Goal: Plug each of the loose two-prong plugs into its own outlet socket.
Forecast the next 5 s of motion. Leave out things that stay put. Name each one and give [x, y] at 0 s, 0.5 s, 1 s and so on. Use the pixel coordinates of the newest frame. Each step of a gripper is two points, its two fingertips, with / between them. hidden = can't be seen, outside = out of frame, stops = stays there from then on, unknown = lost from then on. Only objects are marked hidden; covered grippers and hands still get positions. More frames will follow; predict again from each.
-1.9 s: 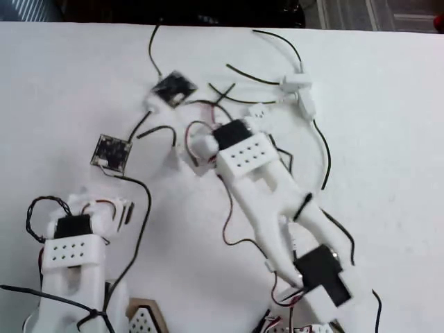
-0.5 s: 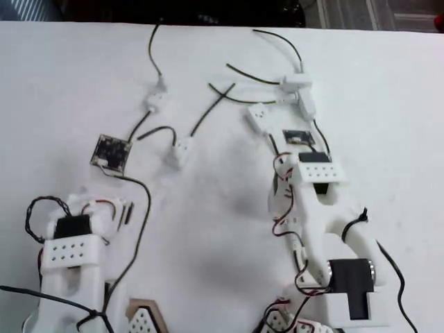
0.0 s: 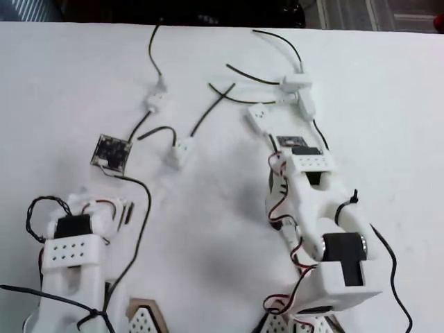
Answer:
white two-prong plug with black cord: [293, 244] [290, 207] [268, 164] [265, 162] [284, 197] [289, 205] [288, 205] [287, 205] [286, 205] [284, 203] [276, 185]
right gripper: [277, 227]/[295, 223] [279, 187]/[291, 185] [268, 135]/[278, 137] [281, 135]/[289, 143] [307, 176]/[314, 185] [316, 192]/[322, 194] [318, 199]/[324, 190] [317, 201]/[322, 191] [317, 203]/[319, 193] [314, 204]/[316, 194] [303, 196]/[308, 186]

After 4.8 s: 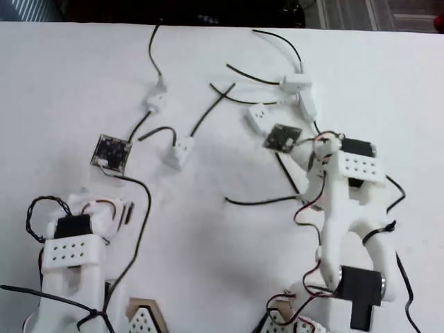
white two-prong plug with black cord: [282, 200] [268, 164] [248, 159] [229, 185] [228, 183] [228, 184] [228, 184] [227, 184] [227, 185] stops
right gripper: [310, 205]/[313, 194] [292, 182]/[299, 175] [267, 184]/[277, 178] [247, 209]/[256, 202] [247, 209]/[256, 201] [251, 212]/[259, 205] [251, 213]/[259, 206] [250, 213]/[259, 206] [249, 213]/[258, 206] [249, 214]/[259, 208] [249, 217]/[258, 210]

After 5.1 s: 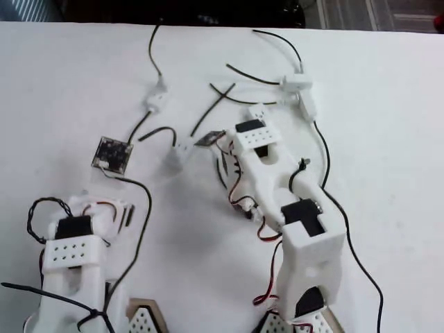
white two-prong plug with black cord: [228, 189] [230, 187] [225, 160] [213, 144] [207, 137] [232, 154] [282, 147] [332, 140] [372, 134] [375, 136] [387, 139]
left gripper: [122, 227]/[114, 227] [122, 227]/[114, 227] [130, 195]/[121, 195] [162, 177]/[155, 175] [190, 165]/[182, 162] [199, 169]/[192, 167] [221, 155]/[210, 152] [243, 141]/[229, 137] [265, 130]/[245, 124] [269, 132]/[244, 126] [262, 131]/[242, 124]
right gripper: [248, 219]/[258, 212] [253, 216]/[262, 210] [248, 202]/[257, 196] [213, 194]/[222, 188] [185, 188]/[194, 182] [196, 182]/[204, 177] [245, 158]/[253, 155] [294, 133]/[301, 133] [333, 114]/[340, 115] [336, 114]/[343, 116] [349, 113]/[356, 115]

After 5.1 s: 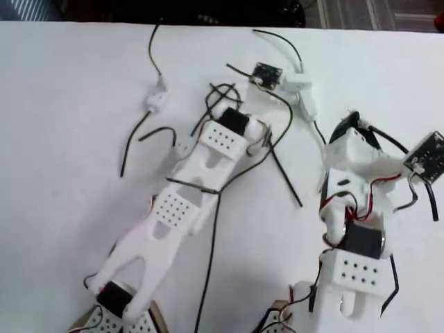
white two-prong plug with black cord: [390, 140] [395, 150] [395, 150] [395, 150] [395, 150] [394, 150] [391, 149] [389, 149] stops
white outlet socket with black cord: [269, 142] [268, 142] [269, 141] [267, 143] [263, 146] hidden hidden hidden [196, 205] [201, 207] [208, 196]
left gripper: [261, 130]/[242, 123] [255, 134]/[241, 123] [270, 147]/[251, 135] [274, 161]/[256, 150] [265, 168]/[253, 159] [250, 177]/[240, 169] [225, 195]/[215, 186] [199, 212]/[189, 204] [194, 241]/[180, 226] [221, 214]/[205, 199] [231, 203]/[216, 188]

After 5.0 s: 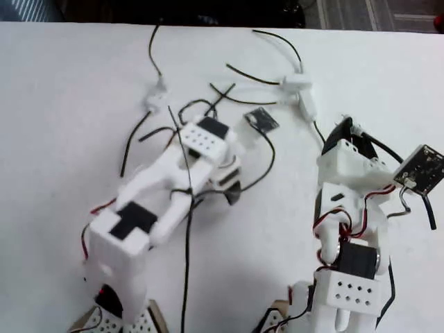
white two-prong plug with black cord: [386, 148] [386, 148] [386, 148] [386, 148] [386, 148] [386, 148] [386, 148] [386, 148] [386, 148] [370, 150] [330, 156]
white outlet socket with black cord: [208, 196] [207, 200] [205, 205] [204, 210] [192, 199] [191, 194] [205, 194] [218, 203] [217, 213] [215, 219] [215, 220]
left gripper: [231, 203]/[216, 188] [228, 206]/[214, 191] [225, 209]/[212, 193] [222, 212]/[210, 196] [214, 189]/[201, 175] [212, 192]/[198, 178] [218, 200]/[208, 187] [233, 195]/[220, 183] [232, 195]/[220, 185] [215, 192]/[205, 184] [176, 183]/[167, 178]
right gripper: [345, 117]/[352, 119] [345, 117]/[352, 119] [345, 117]/[352, 119] [345, 117]/[352, 119] [345, 117]/[352, 119] [345, 117]/[352, 119] [345, 117]/[352, 119] [345, 117]/[352, 119] [345, 117]/[352, 119] [329, 127]/[336, 127] [289, 150]/[296, 149]

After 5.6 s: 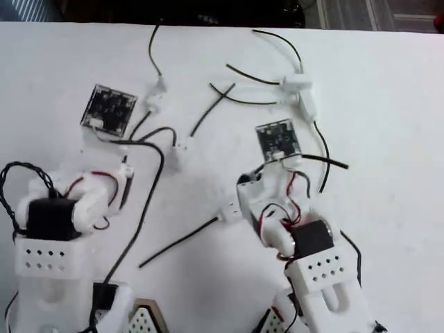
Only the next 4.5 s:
white two-prong plug with black cord: [282, 162] [267, 171] [263, 176] [266, 176] [262, 170] [263, 172] [264, 174] [264, 180] [263, 190] [269, 175]
white outlet socket with black cord: [214, 220] [214, 220] [214, 220] [214, 220] [214, 221] [214, 221] [214, 221] [214, 223] [214, 228] [218, 209]
left gripper: [129, 173]/[122, 171] [118, 207]/[110, 206] [111, 228]/[103, 228] [111, 232]/[103, 231] stops
right gripper: [240, 178]/[248, 174] [234, 195]/[241, 190] [235, 201]/[243, 196] [239, 198]/[247, 193] [238, 195]/[246, 190] [238, 198]/[246, 193] [238, 200]/[246, 195] [238, 204]/[246, 199] [238, 210]/[246, 205] [242, 193]/[250, 188]

